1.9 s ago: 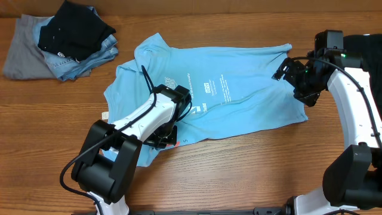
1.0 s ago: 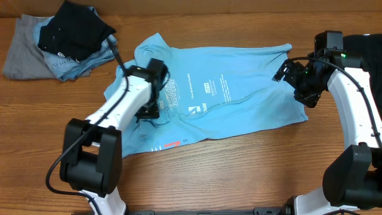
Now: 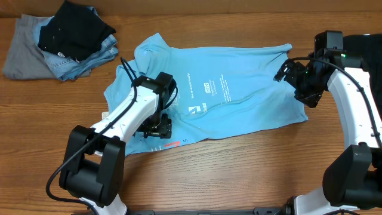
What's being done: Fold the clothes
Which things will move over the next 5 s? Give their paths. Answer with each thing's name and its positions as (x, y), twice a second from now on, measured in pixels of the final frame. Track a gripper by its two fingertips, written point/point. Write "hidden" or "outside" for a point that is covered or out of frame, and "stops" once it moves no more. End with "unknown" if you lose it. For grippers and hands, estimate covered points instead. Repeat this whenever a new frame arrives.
robot's left gripper: (135, 135)/(160, 137) (140, 128)/(151, 129) (140, 127)/(144, 127) (119, 119)/(120, 119) (87, 121)/(116, 117) (127, 134)/(133, 132) (136, 150)/(141, 149) (138, 149)/(138, 149) (133, 151)/(133, 151) (131, 152)/(131, 152) (111, 153)/(111, 153)
robot's right gripper: (274, 80)/(297, 98) (274, 81)/(298, 99) (275, 82)/(298, 99) (275, 82)/(298, 99) (275, 82)/(298, 99) (277, 111)/(283, 115) (277, 116)/(278, 117) (275, 121)/(275, 121) (290, 124)/(290, 124) stops

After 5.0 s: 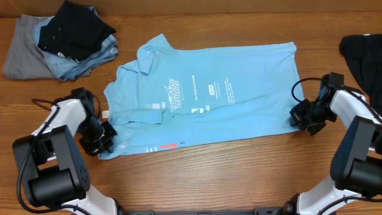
robot's left gripper: (111, 153)/(111, 153) (93, 136)/(93, 136) (136, 129)/(136, 129) (140, 140)/(140, 140) (128, 140)/(128, 140) (122, 141)/(122, 141) (111, 132)/(135, 118) (136, 126)/(160, 123) (135, 121)/(147, 122) (143, 111)/(143, 111) (136, 97)/(154, 99)
robot's right gripper: (292, 125)/(292, 125) (298, 125)/(298, 125) (292, 112)/(292, 112) (289, 120)/(289, 120) (293, 123)/(293, 123) (300, 130)/(300, 130) (301, 101)/(316, 122) (288, 99)/(305, 119) stops

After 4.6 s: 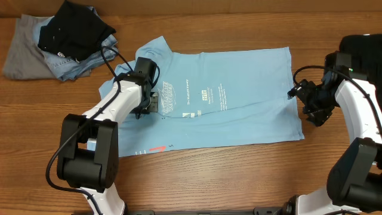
light blue t-shirt: (195, 101) (195, 100) (195, 100) (195, 100) (195, 100) (195, 99) (193, 99) (193, 99) (196, 100) (205, 103) (209, 105)
robot's left gripper: (143, 108)/(144, 108) (129, 99)/(156, 103) (117, 102)/(138, 104) (126, 124)/(126, 124) (128, 121)/(128, 121) (128, 116)/(128, 116) (120, 110)/(120, 110) (113, 102)/(114, 102) (107, 108)/(107, 108) (142, 113)/(142, 113) (162, 114)/(162, 114)
robot's right gripper: (289, 99)/(307, 119) (289, 100)/(307, 119) (289, 100)/(307, 119) (289, 100)/(307, 119) (289, 101)/(307, 120) (288, 112)/(306, 129) (276, 131)/(291, 145) (280, 140)/(284, 144) (288, 142)/(288, 142) (303, 147)/(303, 147) (304, 145)/(304, 145)

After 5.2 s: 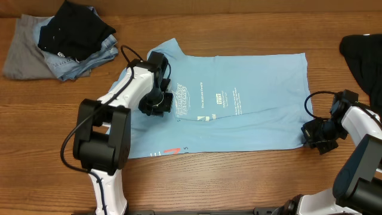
robot's left gripper: (162, 115)/(162, 115) (156, 109)/(156, 109) (136, 93)/(136, 93) (120, 83)/(120, 83) (154, 107)/(154, 107) (152, 114)/(152, 114) (130, 105)/(130, 105) (125, 98)/(125, 98) (147, 127)/(147, 127) (153, 141)/(153, 141) (152, 149)/(152, 149)
robot's right gripper: (304, 145)/(304, 145) (304, 145)/(304, 145) (305, 145)/(305, 145) (308, 146)/(308, 146) (316, 133)/(316, 133) (316, 133)/(316, 133) (316, 133)/(316, 133) (316, 133)/(316, 133) (310, 127)/(321, 143) (303, 125)/(306, 129) (292, 133)/(296, 137)

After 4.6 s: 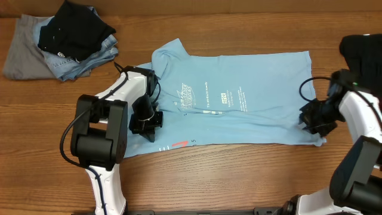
light blue t-shirt: (215, 101) (214, 103) (212, 104) (211, 105) (215, 108) (220, 110) stops
robot's left gripper: (153, 142)/(153, 142) (151, 149)/(152, 149) (150, 152)/(150, 152) (150, 153)/(150, 153) (144, 154)/(144, 154) (136, 131)/(142, 128) (137, 66)/(164, 61) (149, 61)/(171, 58) (155, 64)/(169, 62) (162, 64)/(162, 64) (162, 67)/(162, 67)
robot's right gripper: (300, 125)/(303, 129) (292, 134)/(295, 137) (295, 136)/(297, 139) (296, 138)/(298, 140) (305, 144)/(305, 144) (319, 131)/(322, 138) (299, 73)/(317, 96) (278, 84)/(301, 102) (281, 86)/(304, 104) (284, 73)/(307, 90) (296, 40)/(320, 55)

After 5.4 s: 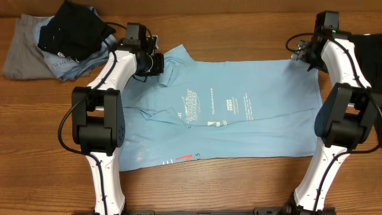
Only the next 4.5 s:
light blue t-shirt: (220, 110) (220, 110) (220, 110) (220, 110) (219, 115) (219, 122) (219, 127) (218, 130) (217, 131) (216, 132)
robot's left gripper: (162, 69)/(162, 69) (162, 70)/(162, 70) (162, 70)/(162, 70) (162, 71)/(162, 71) (152, 68)/(152, 68) (145, 91)/(145, 91) (132, 108)/(133, 108) (130, 118)/(130, 118) (132, 124)/(132, 124) (134, 144)/(135, 144)
robot's right gripper: (300, 58)/(324, 68) (302, 57)/(322, 65) (300, 60)/(318, 67) (308, 65)/(312, 67) (316, 73)/(316, 73) (324, 82)/(324, 82) (328, 92)/(328, 92) (331, 98)/(331, 98) (325, 118)/(326, 118) (319, 122)/(330, 135)

